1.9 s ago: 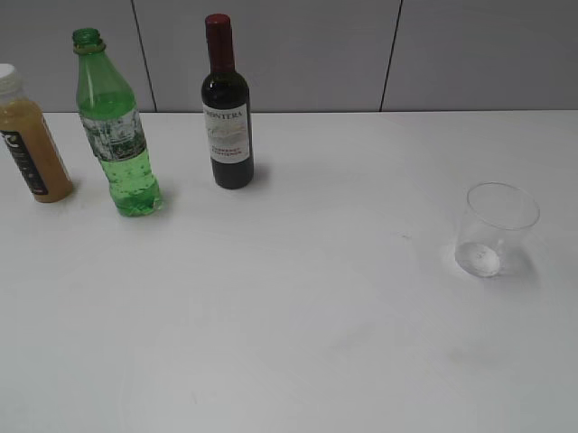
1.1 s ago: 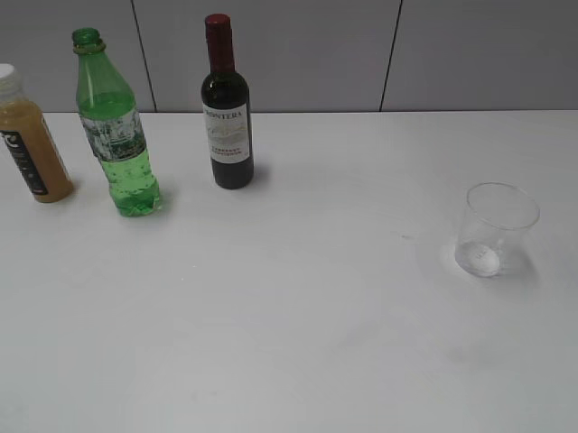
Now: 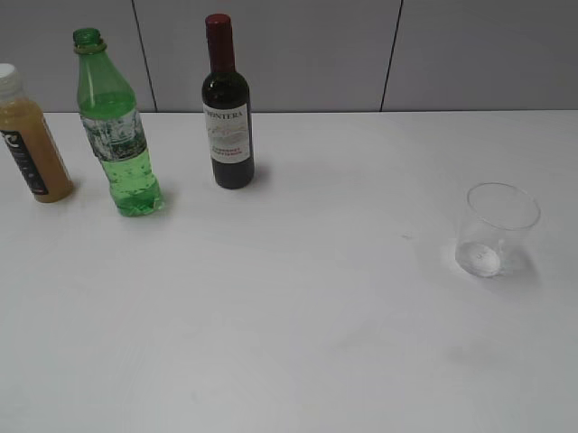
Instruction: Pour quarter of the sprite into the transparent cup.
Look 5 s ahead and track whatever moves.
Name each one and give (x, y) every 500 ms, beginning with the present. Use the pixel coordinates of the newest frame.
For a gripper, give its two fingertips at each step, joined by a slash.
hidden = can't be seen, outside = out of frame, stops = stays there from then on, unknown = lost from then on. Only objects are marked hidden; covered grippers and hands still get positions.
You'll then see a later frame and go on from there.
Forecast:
robot's right gripper: outside outside outside outside outside (553, 167)/outside (515, 249)/(570, 240) (500, 277)/(562, 270) (484, 271)/(542, 266) (474, 271)/(529, 267) (462, 256)/(515, 252)

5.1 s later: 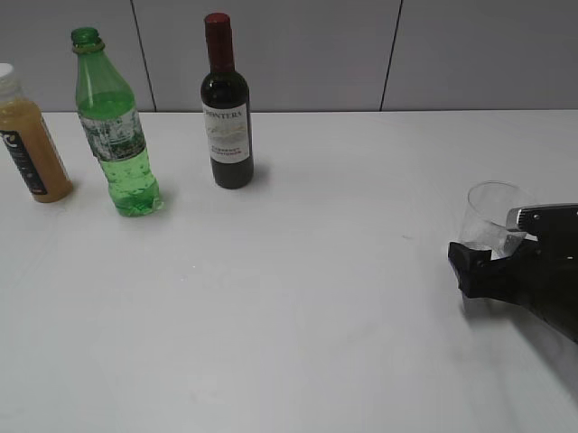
transparent cup: (493, 229) (494, 227) (497, 224) (465, 218) (391, 219) (301, 229) (251, 237) (244, 249) (246, 257) (246, 259) (253, 252)
robot's right gripper: (460, 254)/(513, 250) (456, 243)/(506, 239) (460, 241)/(500, 238) (437, 226)/(474, 216) (361, 253)/(386, 226) (254, 250)/(274, 212) (217, 266)/(231, 228) (216, 282)/(228, 245) (217, 294)/(232, 249) (224, 301)/(239, 256) (270, 284)/(286, 241)

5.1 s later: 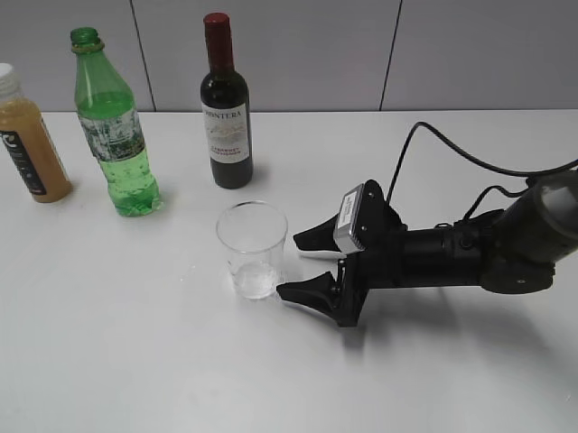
robot's right gripper: (281, 284)/(297, 241) (320, 244)/(342, 207) (396, 169)/(436, 147) (492, 97)/(541, 86) (516, 109)/(569, 107) (548, 159)/outside outside outside outside outside outside

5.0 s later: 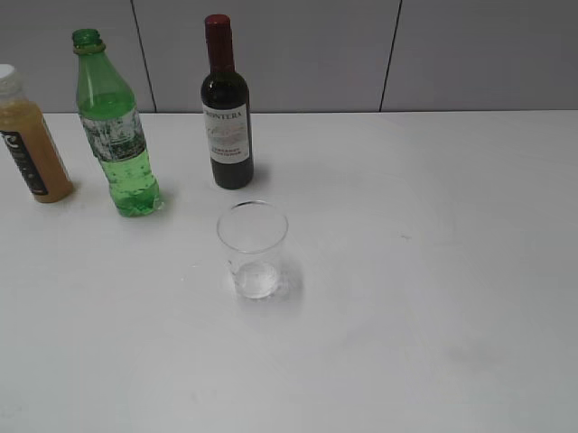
robot's left gripper: outside outside outside outside outside outside (13, 121)/(68, 139) (65, 148)/(112, 163) (99, 140)/(141, 156) (121, 139)/(159, 155) (129, 137)/(156, 148)

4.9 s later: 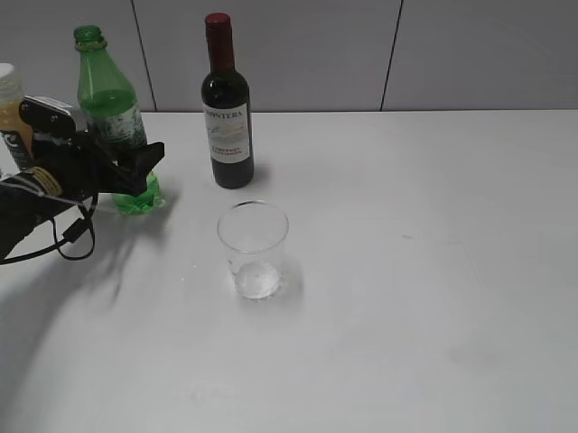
green Sprite bottle: (117, 126) (99, 132) (85, 135) (89, 166) (98, 189) (107, 189) (115, 179) (108, 183) (109, 190) stops
robot's left gripper: (128, 136)/(157, 148) (121, 142)/(150, 153) (91, 140)/(129, 153) (86, 191)/(128, 205) (78, 195)/(118, 219) (88, 174)/(126, 201) (88, 167)/(123, 197) (84, 165)/(111, 200) (86, 164)/(107, 201) (79, 164)/(96, 202) (85, 157)/(97, 195)

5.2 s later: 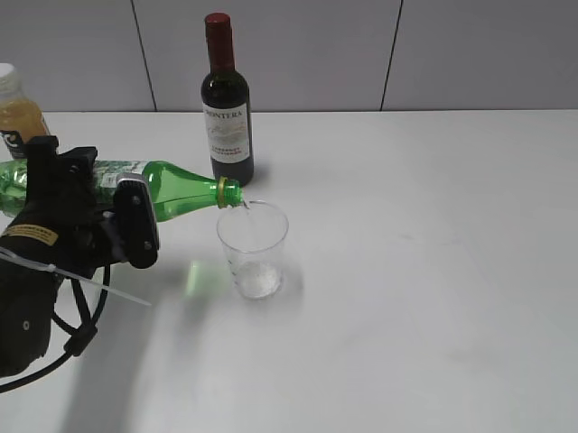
green Sprite bottle: (107, 189) (107, 189) (106, 187) (105, 171) (97, 141) (96, 102) (114, 89) (121, 109) (119, 136) stops
robot's left gripper: (86, 156)/(96, 195) (86, 157)/(95, 195) (86, 156)/(95, 195) (79, 157)/(111, 189) (81, 163)/(126, 174) (90, 112)/(132, 115) (121, 109)/(158, 112) (127, 124)/(163, 127) (118, 153)/(154, 157) (111, 137)/(163, 144) (92, 150)/(146, 159)

